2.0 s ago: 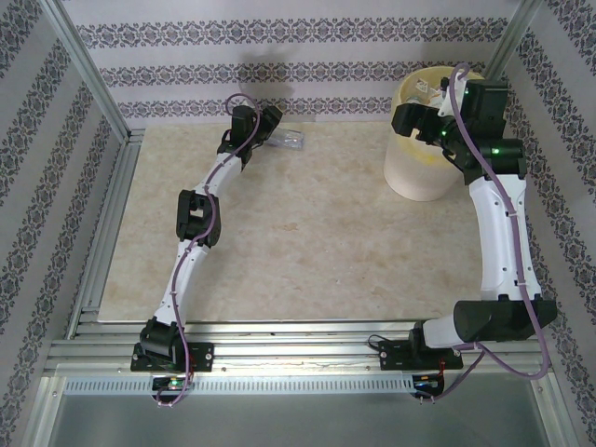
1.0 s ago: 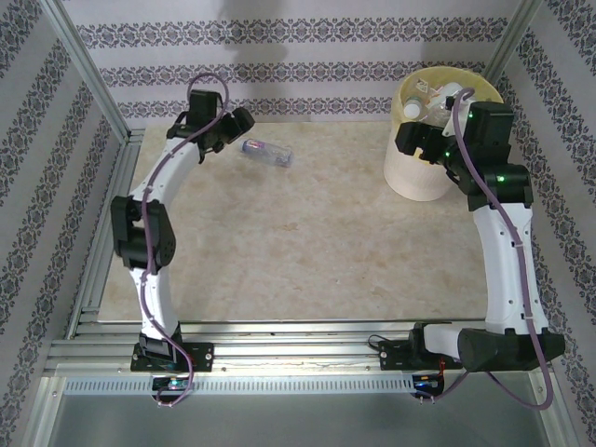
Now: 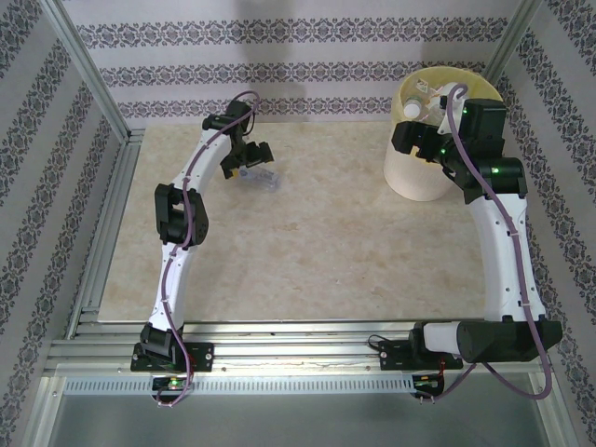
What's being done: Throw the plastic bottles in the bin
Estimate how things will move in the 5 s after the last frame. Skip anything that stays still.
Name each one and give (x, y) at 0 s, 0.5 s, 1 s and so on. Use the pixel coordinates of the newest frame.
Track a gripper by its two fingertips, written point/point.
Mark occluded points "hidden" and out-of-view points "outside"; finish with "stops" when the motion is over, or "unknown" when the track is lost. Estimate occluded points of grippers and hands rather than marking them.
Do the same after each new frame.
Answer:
clear plastic bottle: (259, 178) (250, 187) (243, 183) (258, 160) (293, 139) (318, 145) (323, 147) (329, 149) (343, 142) (436, 102) (493, 57)
robot's left gripper: (238, 174)/(265, 164) (231, 187)/(259, 178) (232, 196)/(247, 192) (255, 173)/(267, 171) (294, 151)/(302, 153) (321, 157)/(326, 160) (333, 161)/(336, 164) (335, 162)/(339, 165) (324, 155)/(335, 164) (289, 142)/(305, 147) (286, 140)/(304, 144)
robot's right gripper: (400, 132)/(434, 139) (399, 137)/(433, 144) (399, 138)/(433, 145) (392, 132)/(425, 139) (355, 129)/(382, 136) (331, 129)/(356, 135) (325, 133)/(347, 138) (325, 134)/(341, 137) (333, 128)/(345, 131) (424, 88)/(440, 92) (510, 33)/(534, 37)

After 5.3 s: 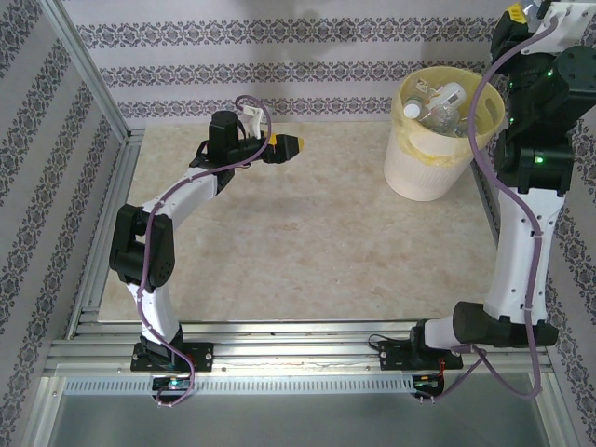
clear plastic bottle: (518, 30) (494, 75) (479, 106) stops
robot's left gripper: (284, 138)/(301, 142) (281, 139)/(299, 141) (277, 135)/(295, 135) (264, 137)/(284, 136) (233, 137)/(260, 139) (185, 176)/(219, 175) (150, 226)/(188, 221) (165, 226)/(198, 221) (180, 207)/(210, 207) stops
robot's right gripper: (519, 9)/(545, 10) (485, 54)/(529, 65) (477, 84)/(520, 96) (475, 81)/(518, 92) (470, 104)/(517, 113) (433, 145)/(473, 149) (409, 176)/(445, 177) (383, 193)/(418, 189) (401, 205)/(436, 206) (399, 206)/(431, 207) (394, 201)/(426, 201)

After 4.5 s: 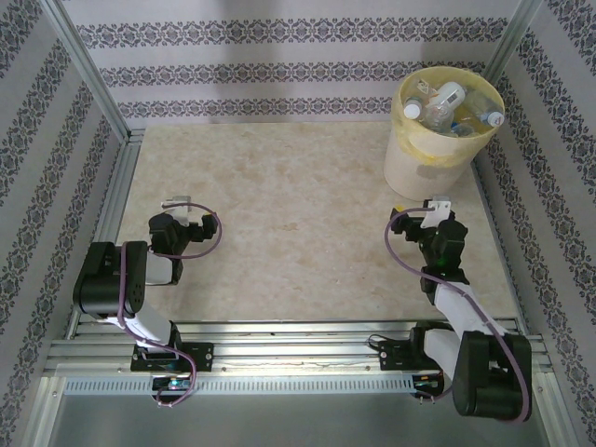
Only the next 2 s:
robot's right gripper: (399, 206)/(432, 207) (394, 201)/(426, 201) (390, 210)/(421, 210) (386, 197)/(417, 197) (387, 200)/(418, 201)

